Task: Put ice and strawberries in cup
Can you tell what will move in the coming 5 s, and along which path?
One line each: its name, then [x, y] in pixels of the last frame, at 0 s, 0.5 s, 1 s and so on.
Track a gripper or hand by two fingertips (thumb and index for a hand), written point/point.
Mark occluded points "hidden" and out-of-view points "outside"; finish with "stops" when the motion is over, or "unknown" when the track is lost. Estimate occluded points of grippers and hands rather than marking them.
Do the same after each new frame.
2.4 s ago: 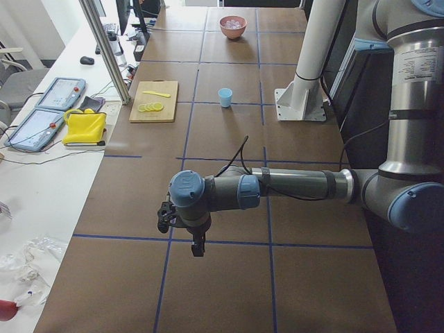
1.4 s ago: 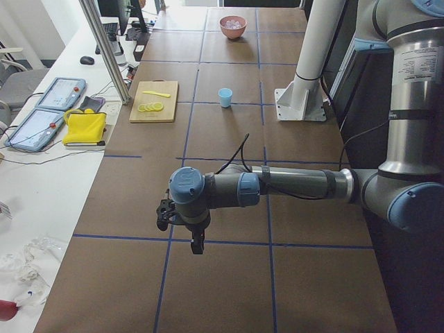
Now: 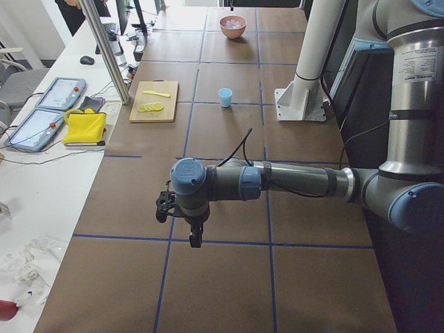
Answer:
person's left hand: [80, 5]/[80, 8] [71, 19]/[74, 25] [67, 30]/[71, 35] [65, 38]/[69, 42] [63, 46]/[66, 48] stops
person's right hand: [78, 3]/[80, 8] [72, 22]/[74, 27] [66, 37]/[68, 41] [60, 50]/[62, 53] [54, 63]/[55, 65] [52, 66]/[54, 68] stops
robot's left gripper: [199, 242]/[202, 216] [199, 241]/[202, 215] [198, 240]/[201, 214] [198, 237]/[201, 211] [197, 234]/[200, 208] [196, 233]/[199, 207] [196, 231]/[199, 206] [196, 232]/[199, 206] [197, 231]/[200, 205] [197, 228]/[200, 202] [198, 223]/[200, 198]
robot's right gripper: [231, 9]/[228, 5] [235, 16]/[232, 12] [237, 20]/[234, 16] [238, 21]/[235, 18] [239, 23]/[236, 19] stops

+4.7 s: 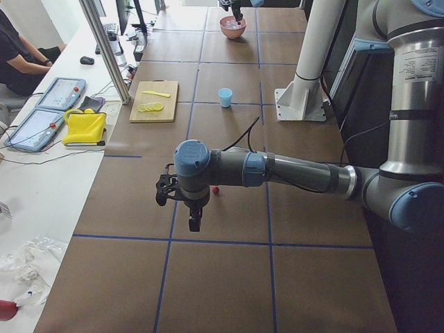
clear ice cube: [239, 24] [237, 18] [229, 14] [223, 23] [223, 46] [222, 68] [223, 84] [224, 89] [225, 90] hidden hidden
robot's right gripper: [239, 24]/[237, 22] [238, 20]/[236, 19] [231, 12]/[229, 11] [218, 19]/[217, 18] [218, 45]/[218, 43] [219, 73]/[219, 71] [222, 84]/[221, 82] [224, 89]/[224, 87] [225, 90]/[225, 87] [225, 91]/[224, 83] [221, 85]/[221, 76]

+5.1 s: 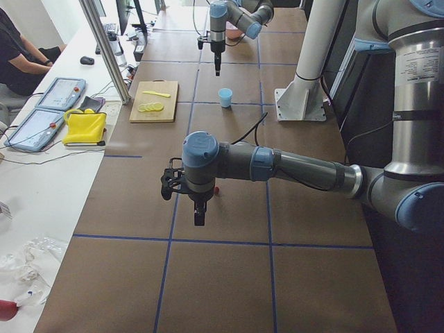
person's left hand: [63, 46]/[67, 47] [63, 46]/[67, 47] [63, 46]/[67, 47] [63, 46]/[67, 47] [64, 44]/[68, 44] [62, 48]/[65, 49] [58, 53]/[60, 55] stops
person's right hand: [51, 67]/[53, 69] [51, 67]/[53, 69] [52, 66]/[53, 68] [52, 66]/[53, 68] [54, 64]/[55, 66] [55, 63]/[56, 65] [55, 62]/[57, 64] [55, 57]/[57, 60] [55, 42]/[58, 47] [54, 27]/[59, 35] [58, 28]/[63, 35]
robot's right gripper: [217, 77]/[218, 69] [209, 50]/[208, 43] [214, 32]/[211, 25] [225, 21]/[221, 14] [228, 20]/[224, 13] [230, 22]/[225, 15] [231, 23]/[226, 17] [230, 24]/[226, 19] stops

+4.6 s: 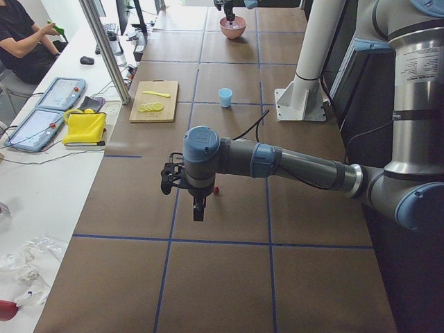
clear ice cube: [231, 24] [227, 18] [222, 12] [219, 14] [223, 41] [226, 69] [227, 77] [228, 85] [228, 92] hidden hidden
person's right hand: [54, 24]/[59, 33] [59, 29]/[63, 35] [64, 33]/[68, 38] [67, 39]/[70, 42] [62, 50]/[64, 52] [56, 61]/[58, 63] stops
robot's right gripper: [231, 24]/[228, 20] [230, 22]/[228, 21] [227, 11]/[226, 9] [215, 8]/[214, 6] [216, 35]/[215, 34] [225, 68]/[224, 66] [228, 84]/[228, 82] [227, 89]/[226, 87] [227, 91]/[226, 84] [228, 77]/[227, 66] [226, 42]/[224, 32]

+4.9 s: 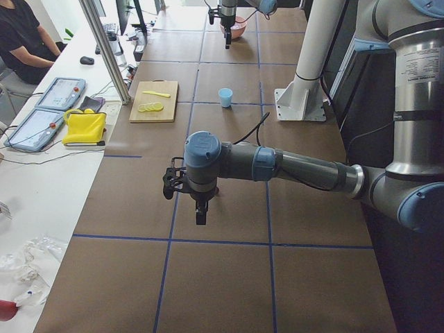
robot's left gripper: [202, 221]/[204, 195] [201, 218]/[204, 193] [201, 218]/[204, 193] [201, 217]/[203, 192] [200, 214]/[203, 189] stops
robot's right gripper: [226, 49]/[225, 39] [227, 28]/[224, 18] [232, 18]/[227, 9] [235, 19]/[230, 11] [236, 21]/[232, 14] [235, 23]/[231, 16] stops

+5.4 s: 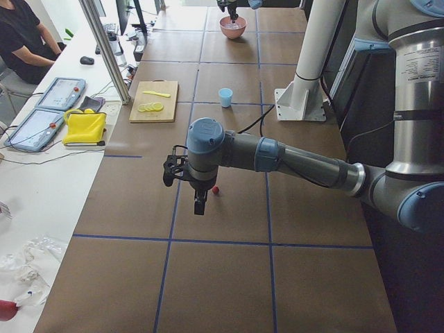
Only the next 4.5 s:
clear ice cube: [234, 24] [233, 19] [225, 29] [217, 42] [218, 62] [224, 86] [225, 89] [225, 91] [225, 92] hidden
robot's left gripper: [200, 211]/[203, 186] [200, 211]/[204, 187] [201, 212]/[204, 187] [201, 213]/[204, 188] [202, 214]/[204, 189] [202, 214]/[205, 189] [202, 214]/[205, 189] [202, 214]/[205, 189] [203, 205]/[206, 182] [205, 187]/[206, 167]
robot's right gripper: [233, 22]/[232, 20] [232, 19]/[231, 17] [222, 15]/[221, 13] [214, 35]/[213, 34] [219, 66]/[219, 64] [223, 85]/[223, 83] [224, 90]/[224, 87] [224, 91]/[224, 86] [220, 85]/[221, 76] [213, 57]/[213, 49]

